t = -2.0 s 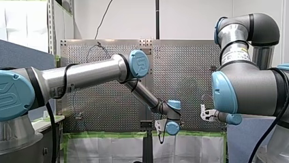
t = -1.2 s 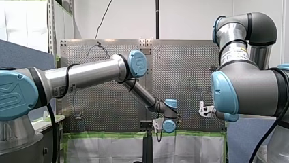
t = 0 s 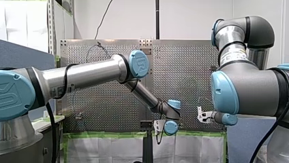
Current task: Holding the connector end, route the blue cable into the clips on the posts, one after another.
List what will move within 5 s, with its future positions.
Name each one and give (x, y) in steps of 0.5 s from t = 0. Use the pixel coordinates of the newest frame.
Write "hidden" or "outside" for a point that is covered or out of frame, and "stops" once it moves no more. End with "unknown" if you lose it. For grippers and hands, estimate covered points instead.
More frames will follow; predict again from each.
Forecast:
robot's left gripper: (175, 123) (177, 122) (177, 119) (179, 122) (175, 121) (175, 121) (174, 116) (173, 116) stops
robot's right gripper: (203, 116) (205, 118) (202, 116) (202, 116) (199, 117) (197, 116) (197, 103) (197, 101) (198, 102) (198, 102) (200, 105)

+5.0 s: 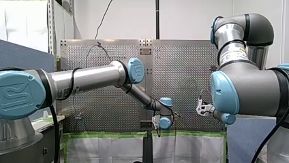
robot's left gripper: (172, 114) (169, 115) (170, 117) (168, 117) (165, 117) (167, 118) (168, 116) (169, 120) (173, 119) (177, 118) (178, 118)
robot's right gripper: (200, 105) (201, 106) (202, 105) (203, 109) (209, 107) (211, 107) stops

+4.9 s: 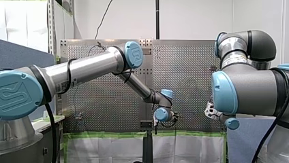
blue cable: (125, 90) (125, 90) (125, 90) (125, 90) (125, 89) (126, 86) (127, 82) stops
robot's left gripper: (177, 117) (179, 118) (179, 117) (179, 117) (179, 117) (176, 105) (171, 96) (165, 91) (162, 85) (157, 80) (151, 77)

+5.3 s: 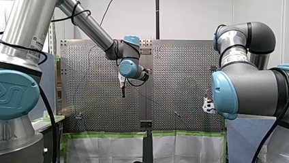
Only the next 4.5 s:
robot's left gripper: (147, 75) (139, 73) (136, 72) stops
robot's right gripper: (210, 104) (209, 97) (208, 92) (206, 91) stops

